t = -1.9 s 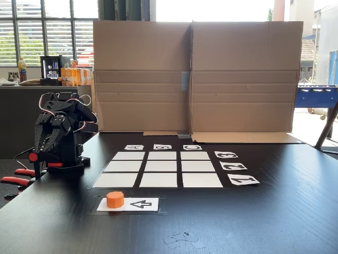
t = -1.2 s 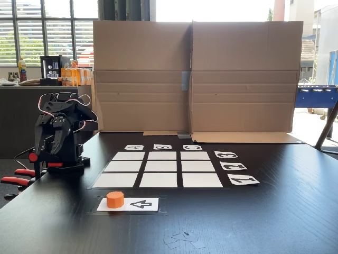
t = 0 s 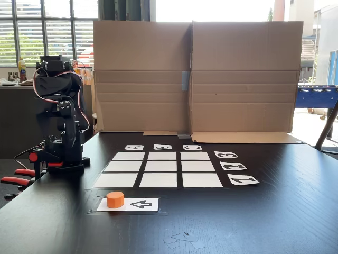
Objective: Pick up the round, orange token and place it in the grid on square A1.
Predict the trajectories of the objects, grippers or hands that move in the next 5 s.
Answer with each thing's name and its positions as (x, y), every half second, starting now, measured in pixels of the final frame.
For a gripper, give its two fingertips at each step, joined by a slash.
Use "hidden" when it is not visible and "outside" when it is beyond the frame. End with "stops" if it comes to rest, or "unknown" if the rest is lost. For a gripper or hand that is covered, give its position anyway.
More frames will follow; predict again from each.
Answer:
orange token: (115, 199) (115, 199) (115, 199) (115, 199) (115, 199) (115, 199) (115, 199) (115, 199) (114, 197) (110, 187) (97, 148)
black robot gripper: (48, 144)/(70, 148) (73, 157)/(97, 152) (89, 170)/(119, 164) (96, 183)/(127, 174) (101, 193)/(131, 184) (103, 200)/(133, 190) (104, 204)/(133, 194) (104, 206)/(132, 198) (104, 204)/(127, 198) (102, 195)/(121, 190) (91, 157)/(108, 151)

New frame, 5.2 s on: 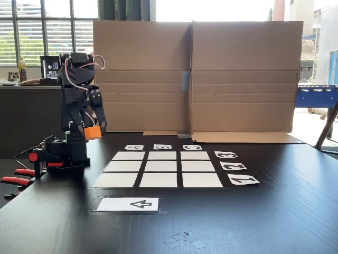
orange token: (92, 133) (96, 142) (101, 153) (105, 164) (110, 172) (113, 174) stops
black robot gripper: (87, 142)/(103, 136) (89, 148)/(105, 144) (94, 159)/(109, 155) (99, 170)/(113, 166) (104, 177)/(118, 173) (107, 180)/(120, 175) (107, 182)/(122, 176) (108, 183)/(126, 175) (105, 180)/(126, 173) (93, 147)/(118, 142) (59, 117)/(86, 115)

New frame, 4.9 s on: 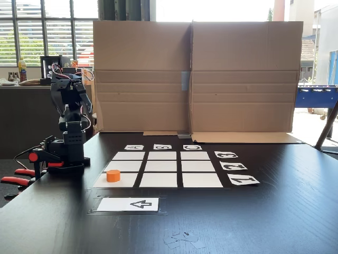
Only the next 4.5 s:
black robot gripper: (63, 117)/(91, 114) (45, 117)/(67, 117) (42, 142)/(56, 140) (39, 165)/(48, 161) (38, 174)/(45, 169) (38, 173)/(44, 169) (38, 173)/(42, 170) stops

